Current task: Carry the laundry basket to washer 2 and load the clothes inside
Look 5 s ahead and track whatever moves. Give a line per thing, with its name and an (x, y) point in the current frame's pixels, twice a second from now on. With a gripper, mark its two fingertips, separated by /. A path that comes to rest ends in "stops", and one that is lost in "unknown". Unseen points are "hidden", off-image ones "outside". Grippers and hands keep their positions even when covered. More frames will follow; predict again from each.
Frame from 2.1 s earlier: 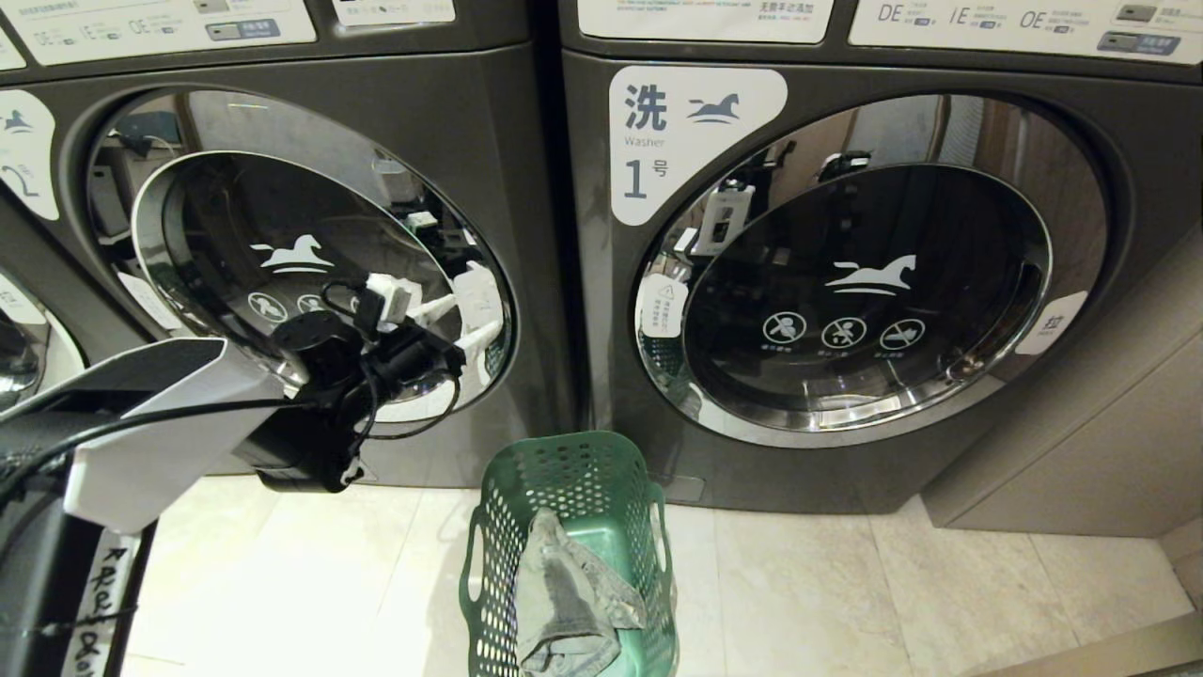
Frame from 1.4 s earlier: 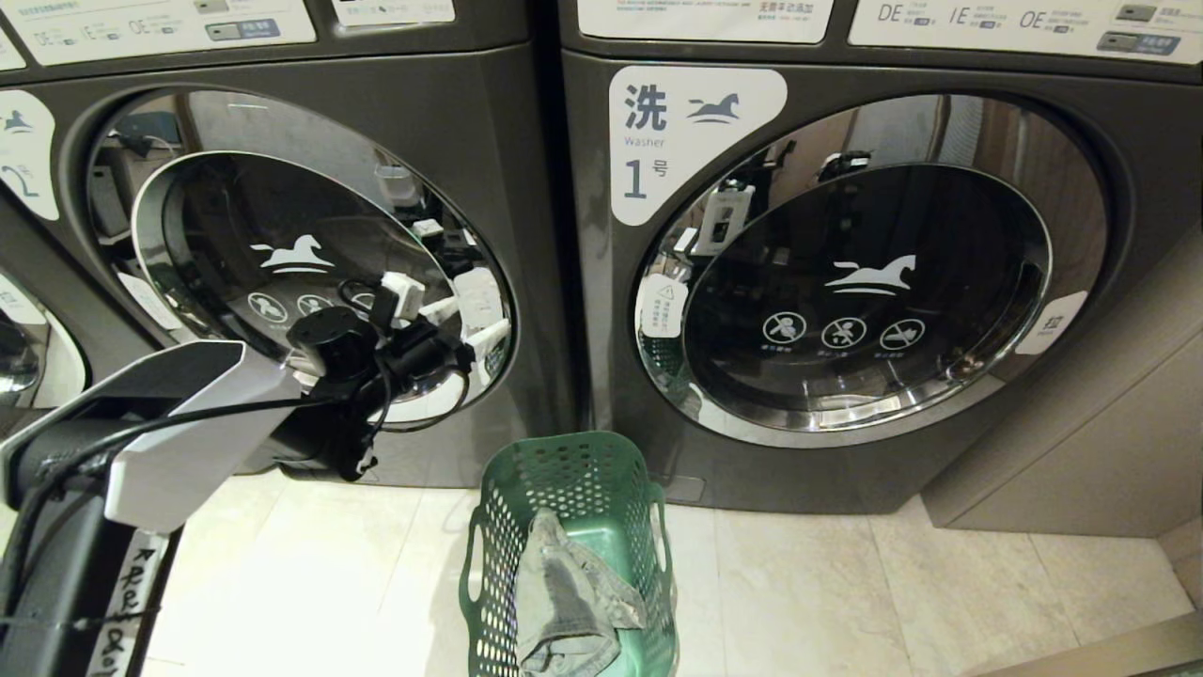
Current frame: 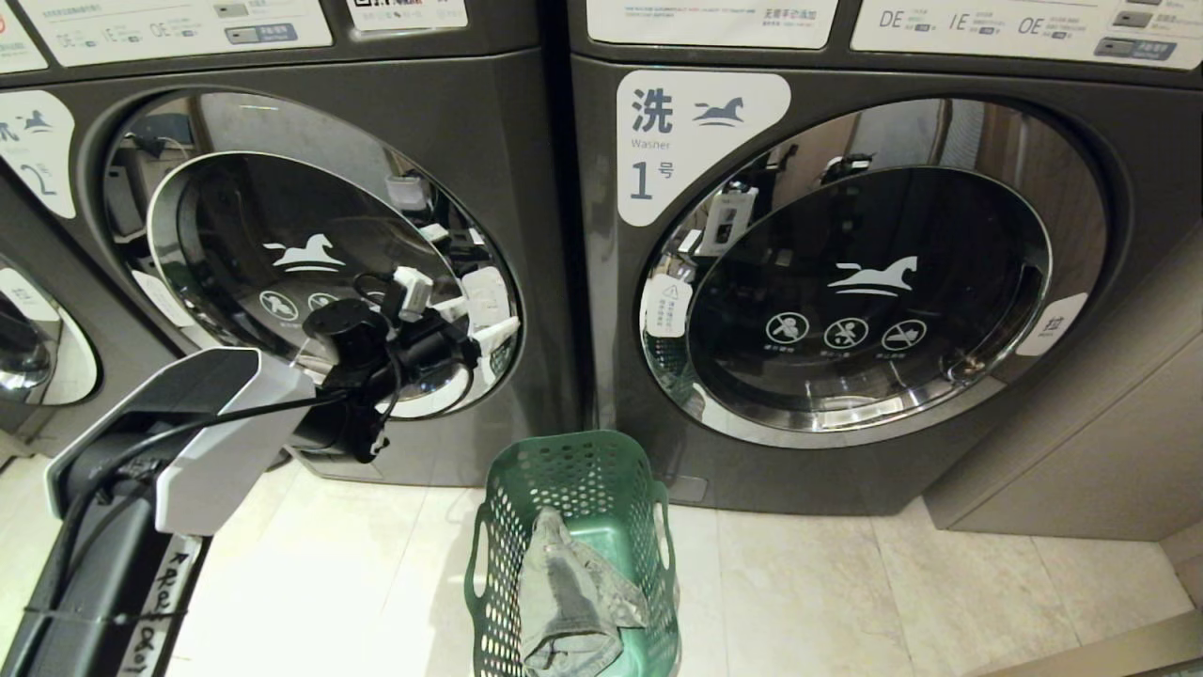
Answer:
robot's left gripper: (484, 301)/(519, 325) (469, 302)/(503, 324) (464, 302)/(496, 325) (475, 303)/(504, 327) (486, 303)/(511, 331) (492, 306)/(513, 337) (512, 309)/(530, 346) (512, 312)/(530, 351) (511, 318)/(529, 359) (509, 316)/(527, 356) (474, 313)/(493, 351)

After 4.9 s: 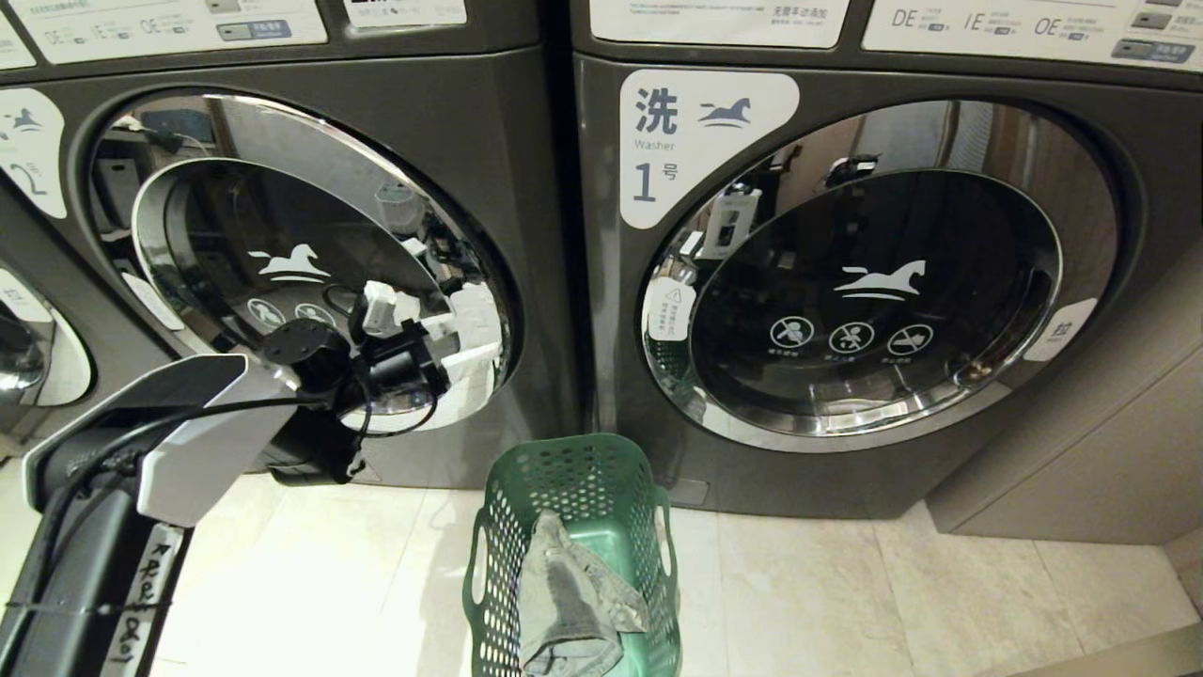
round glass washer door: (299, 265) (297, 266) (289, 271) (218, 331) (146, 391) (77, 449) (43, 469) (35, 473) (49, 466) (43, 467) (21, 471)
robot's left gripper: (496, 315)/(514, 354) (408, 309)/(430, 342) (358, 320)/(382, 349) (13, 213)/(79, 248) outside outside outside outside outside outside outside

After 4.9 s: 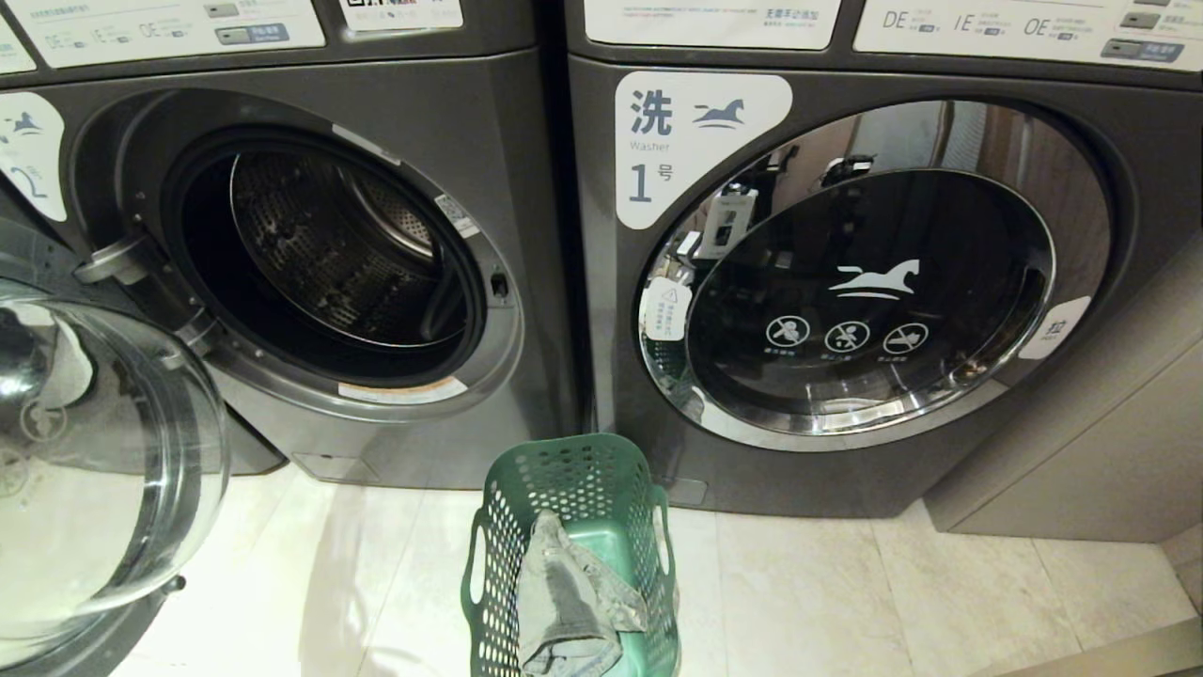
round glass washer door: (22, 474) (14, 452) (5, 429) (0, 412) (0, 401) (0, 394) (0, 392) (0, 390) (0, 388) (18, 375) (55, 365)
robot's left gripper: outside outside outside (76, 526)/(81, 526) outside outside outside stops

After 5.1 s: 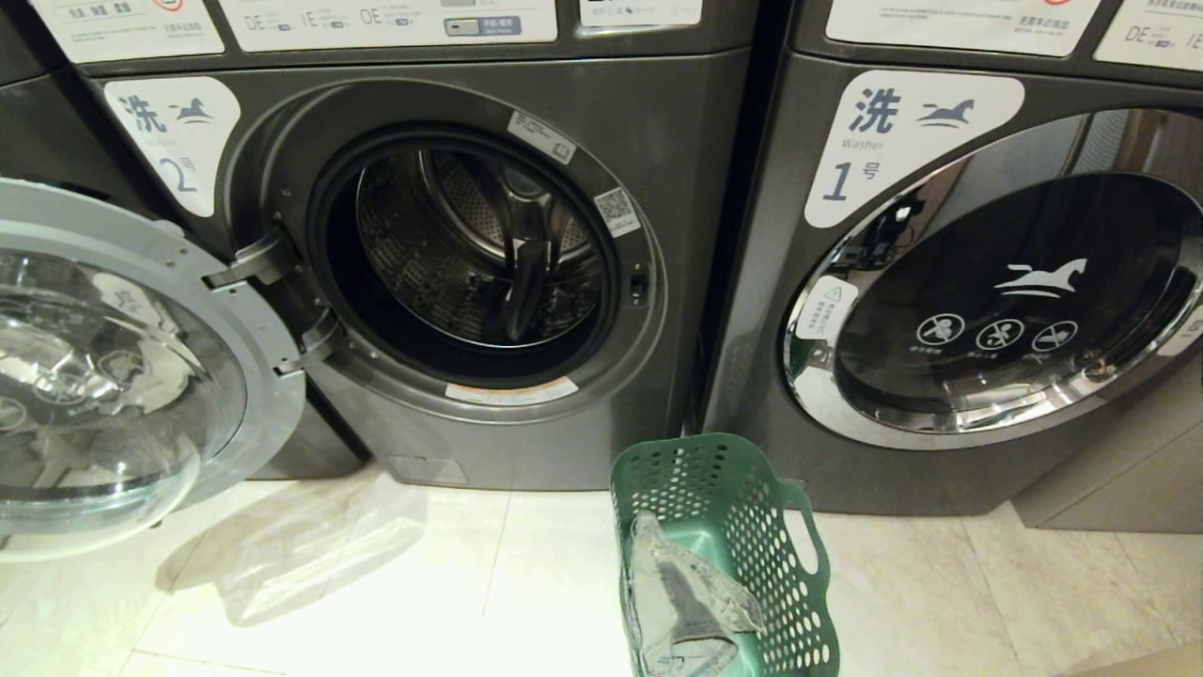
round glass washer door: (66, 363) (85, 354) (85, 354) (85, 354) (85, 354) (79, 351) (52, 337) (21, 323) (0, 315) stops

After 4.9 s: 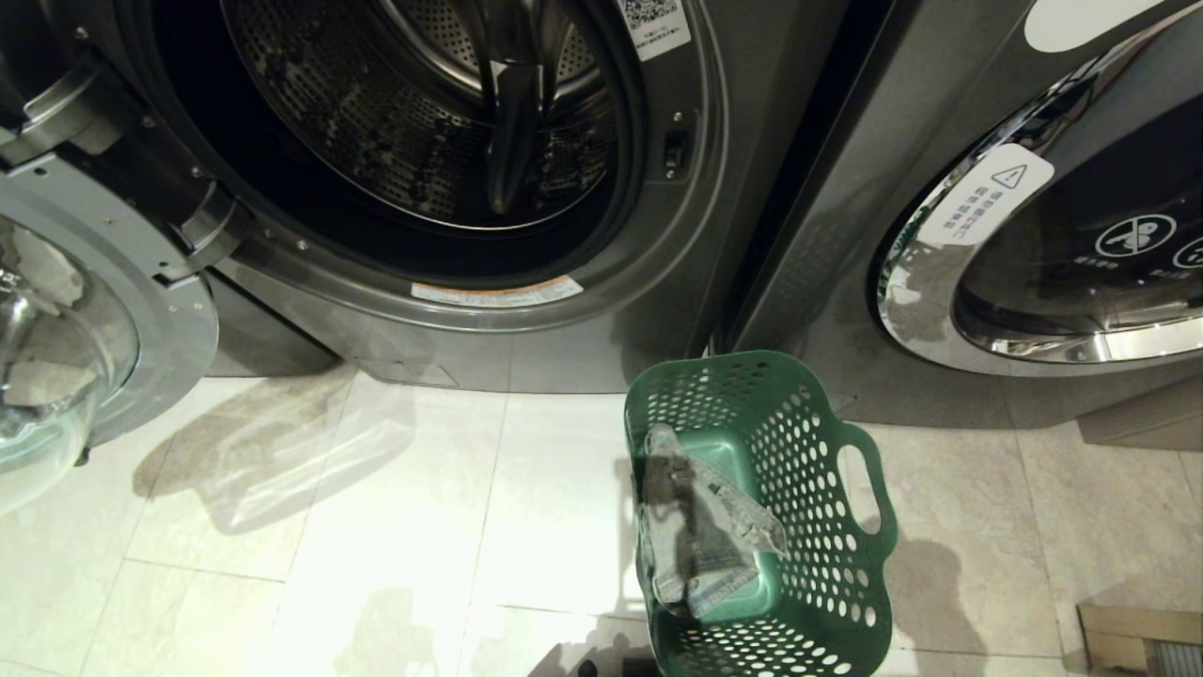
robot's right gripper: outside outside outside (915, 661)/(917, 660) (800, 570)/(801, 569) (749, 570)/(751, 568) (726, 534)/(727, 533) (724, 550)/(726, 549) (719, 560)/(721, 559) (706, 551)/(720, 543) (685, 526)/(724, 507)

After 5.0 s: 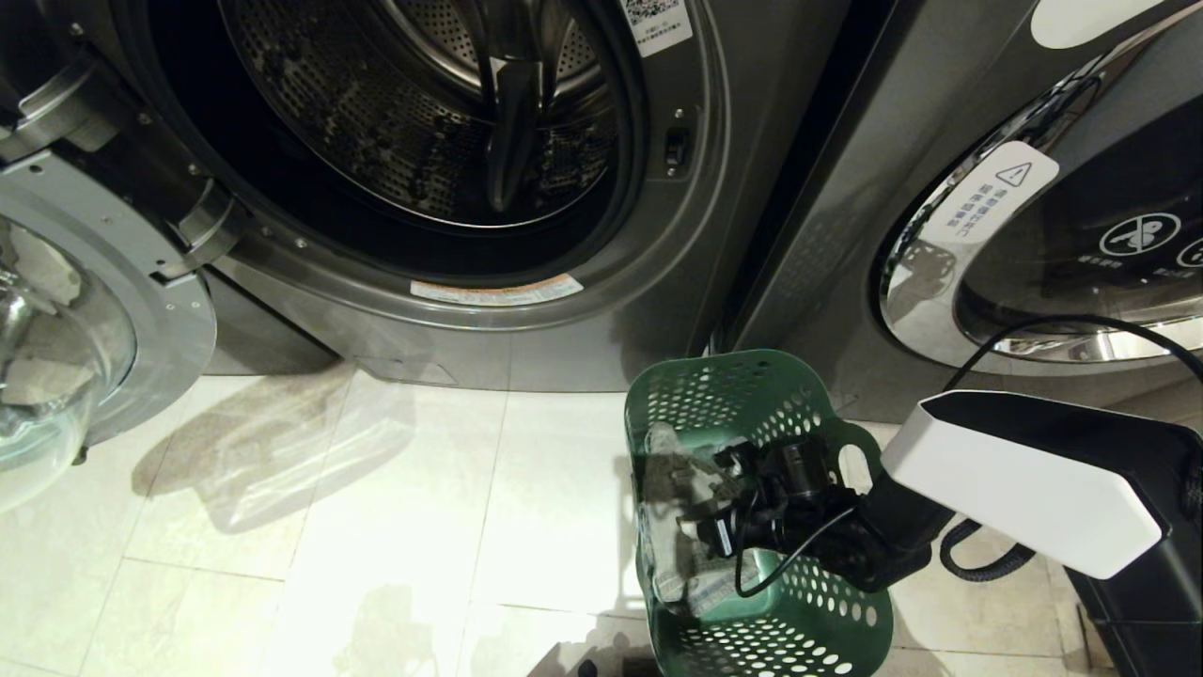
robot's right gripper: (685, 526)/(724, 507) (684, 535)/(734, 517) (696, 548)/(753, 530) (705, 551)/(763, 532) (728, 587)/(789, 562) (718, 588)/(780, 561) (706, 581)/(766, 555) (694, 552)/(756, 535) (689, 534)/(751, 519) (684, 521)/(746, 509) (683, 523)/(745, 511)

